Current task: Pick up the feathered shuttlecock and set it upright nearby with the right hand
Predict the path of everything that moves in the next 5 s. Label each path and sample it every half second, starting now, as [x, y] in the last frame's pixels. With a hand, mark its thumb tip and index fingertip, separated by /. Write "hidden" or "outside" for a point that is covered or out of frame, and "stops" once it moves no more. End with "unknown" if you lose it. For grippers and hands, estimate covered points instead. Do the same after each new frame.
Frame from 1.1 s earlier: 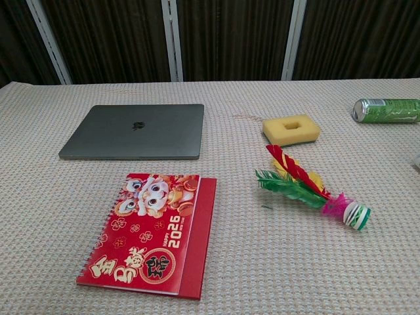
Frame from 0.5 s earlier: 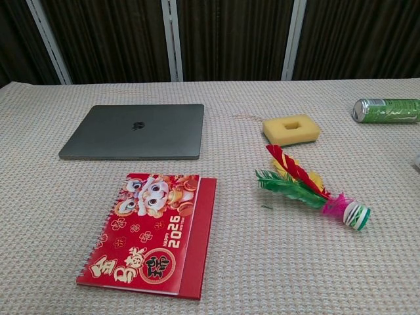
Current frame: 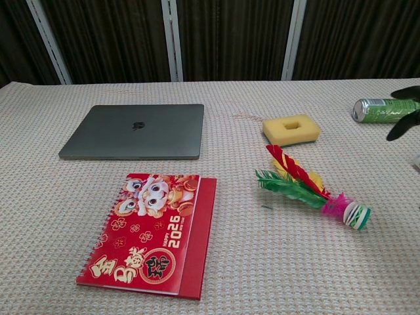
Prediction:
colorful feathered shuttlecock: [311, 189] [311, 189] [310, 190] [309, 192] [308, 193] [311, 187] [347, 156] [388, 127] [394, 125] [384, 145] [376, 165]
five-fingered robot hand: [419, 200]/[388, 139] [346, 191]/[323, 144] [315, 188]/[295, 146] [298, 193]/[284, 157] [293, 192]/[293, 176] [296, 180]/[299, 171] [338, 149]/[342, 137] [387, 114]/[392, 103] [405, 104]/[409, 99] [398, 128]/[400, 122] [387, 154]/[390, 144]

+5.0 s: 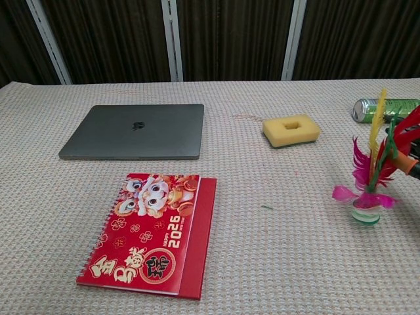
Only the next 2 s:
colorful feathered shuttlecock: [376, 165] [380, 176] [384, 181] stops
five-fingered robot hand: [387, 154]/[390, 144] [407, 163]/[396, 143] [419, 161]/[419, 138] outside outside

